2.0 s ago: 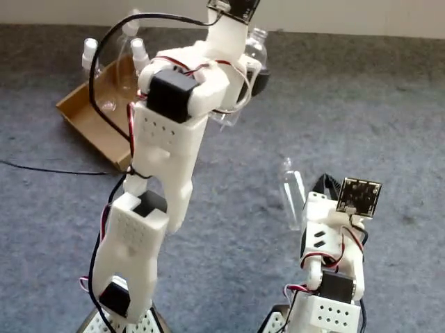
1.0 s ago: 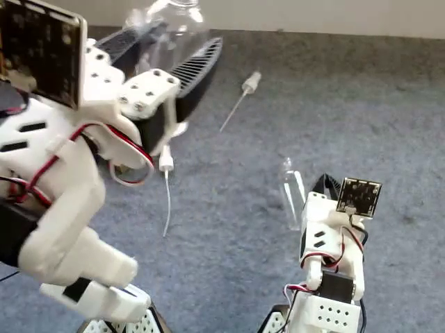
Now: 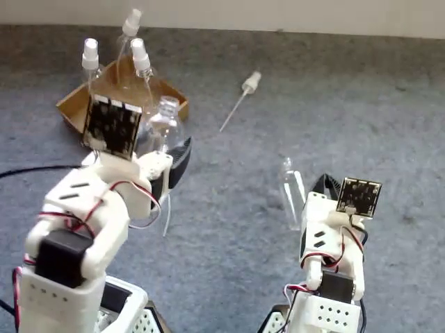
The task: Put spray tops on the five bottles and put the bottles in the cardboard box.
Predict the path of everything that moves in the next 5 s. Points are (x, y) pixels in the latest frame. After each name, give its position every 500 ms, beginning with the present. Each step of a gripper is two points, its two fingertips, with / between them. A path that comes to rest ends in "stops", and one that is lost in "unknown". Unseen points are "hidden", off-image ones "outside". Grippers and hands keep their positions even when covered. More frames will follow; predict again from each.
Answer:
clear plastic bottle: (159, 148) (163, 160) (166, 173) (169, 181) stops
left gripper: (147, 129)/(191, 137) (152, 142)/(193, 150) (156, 156)/(196, 163) (159, 165)/(199, 172) (156, 161)/(197, 165) stops

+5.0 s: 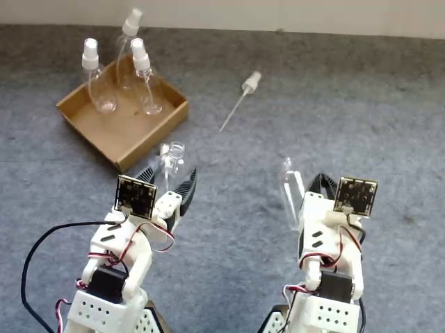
clear plastic bottle: (168, 179) (170, 185) (150, 180) (115, 175) (80, 170) (73, 169) (73, 169) (74, 168) (74, 168) (74, 168) (82, 167)
white spray top with tube: (167, 179) (167, 179) (167, 179) (167, 179) (167, 179) (167, 179) (167, 179) (167, 179) (167, 181) (172, 186) (192, 161)
left gripper: (155, 164)/(196, 167) (156, 171)/(195, 175) (134, 167)/(175, 166) (95, 166)/(136, 155) (56, 164)/(98, 144) (49, 164)/(91, 142) (49, 163)/(91, 142) (49, 163)/(91, 142) (50, 162)/(92, 142) (50, 162)/(92, 142) (60, 160)/(102, 141)
right gripper: (319, 173)/(323, 173) (321, 191)/(324, 190) (319, 183)/(323, 183) (305, 174)/(308, 174) (290, 166)/(294, 165) (248, 161)/(257, 158) (198, 157)/(214, 152) (159, 156)/(179, 149) (159, 165)/(177, 158) (165, 169)/(178, 164) (183, 140)/(195, 136)

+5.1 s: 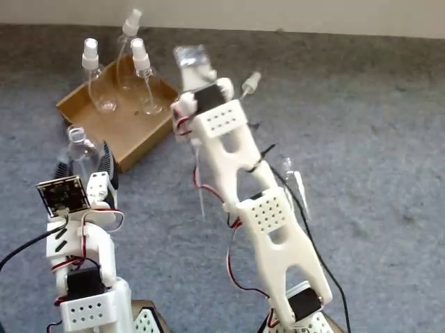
clear plastic bottle: (84, 167) (120, 167) (156, 173) (185, 185) (203, 195) (208, 197) (208, 196) (207, 194) (207, 195) (207, 197) (207, 200)
white spray top with tube: (196, 154) (224, 112) (238, 64) (289, 62) (394, 123) (416, 193) (376, 174) (336, 155) (305, 143) (287, 141) (269, 139)
left gripper: (62, 159)/(105, 141) (101, 154)/(147, 146) (143, 159)/(186, 160) (175, 169)/(216, 176) (194, 179)/(231, 191) (198, 181)/(237, 194) (198, 179)/(237, 192) (199, 177)/(238, 189) (199, 178)/(238, 190) (199, 182)/(236, 195) (199, 186)/(234, 200)
right gripper: (187, 133)/(200, 129) (214, 87)/(229, 83) (225, 35)/(249, 30) (273, 35)/(311, 26) (389, 97)/(435, 109) (419, 181)/(437, 192) (374, 157)/(396, 164) (330, 134)/(354, 136) (296, 120)/(323, 119) (278, 122)/(306, 118) (260, 124)/(290, 118)

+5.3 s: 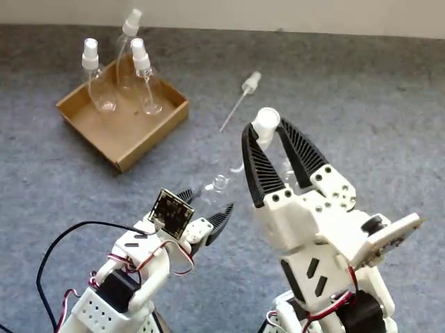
clear plastic bottle: (207, 202) (207, 200) (207, 198) (225, 214) (239, 225) (226, 209) stops
white spray top with tube: (259, 137) (252, 137) (249, 134) (276, 124) (302, 116) (293, 118) (276, 126) (277, 131) (276, 136) (274, 139) (278, 139)
left gripper: (199, 189)/(233, 203) (198, 185)/(235, 199) (198, 182)/(236, 196) (218, 195)/(257, 215) (233, 203)/(272, 228) (218, 189)/(258, 208) stops
right gripper: (249, 125)/(280, 118) (243, 124)/(273, 118) (240, 122)/(270, 116) (267, 113)/(301, 109) (293, 105)/(331, 104) (286, 106)/(321, 104) (267, 115)/(299, 111) (268, 121)/(301, 116) (267, 126)/(299, 120) (264, 128)/(296, 123) (268, 129)/(301, 123)

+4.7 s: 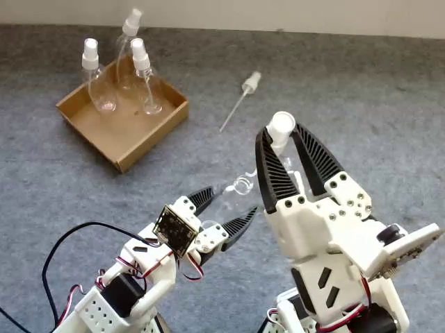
clear plastic bottle: (225, 208) (225, 208) (225, 208) (225, 208) (225, 209) (216, 201) (207, 193) (181, 172) (171, 170) (154, 167) (135, 155)
white spray top with tube: (274, 139) (280, 139) (276, 148) (260, 160) (243, 172) (233, 167) (224, 161) (192, 142) (179, 136) (163, 131) (146, 117)
left gripper: (217, 187)/(257, 206) (217, 187)/(257, 206) (217, 187)/(257, 206) (217, 187)/(257, 206) (217, 187)/(257, 207) (207, 181)/(247, 199) (197, 175)/(236, 191) (167, 160)/(211, 164) (155, 154)/(200, 156) (138, 152)/(184, 152) (117, 137)/(165, 140)
right gripper: (264, 128)/(296, 123) (271, 129)/(305, 123) (266, 137)/(297, 131) (252, 147)/(278, 142) (236, 158)/(258, 152) (229, 161)/(257, 148) (222, 163)/(256, 144) (227, 173)/(264, 149) (216, 189)/(247, 172) (216, 188)/(223, 185) (224, 180)/(227, 178)

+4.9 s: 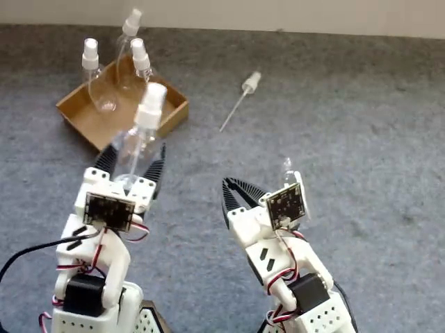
clear plastic bottle: (133, 160) (140, 137) (176, 140) (208, 144) (208, 150) (215, 154) (216, 159) (212, 163) (193, 159) (149, 136) (123, 110)
white spray top with tube: (145, 121) (151, 100) (185, 102) (216, 108) (210, 110) (211, 118) (205, 128) (196, 137) (179, 133) (142, 110) (119, 79)
left gripper: (115, 141)/(164, 143) (122, 121)/(166, 130) (159, 122)/(204, 129) (192, 126)/(238, 131) (192, 134)/(237, 134) (197, 139)/(242, 138) (195, 144)/(239, 144) (187, 146)/(235, 147) (166, 137)/(217, 138) (122, 113)/(173, 111) (99, 85)/(145, 87)
right gripper: (224, 180)/(227, 178) (224, 180)/(227, 178) (210, 188)/(213, 186) (197, 197)/(200, 194) (197, 197)/(200, 194) (208, 189)/(211, 186) (210, 187)/(214, 184) (210, 188)/(214, 185) (212, 185)/(216, 183) stops

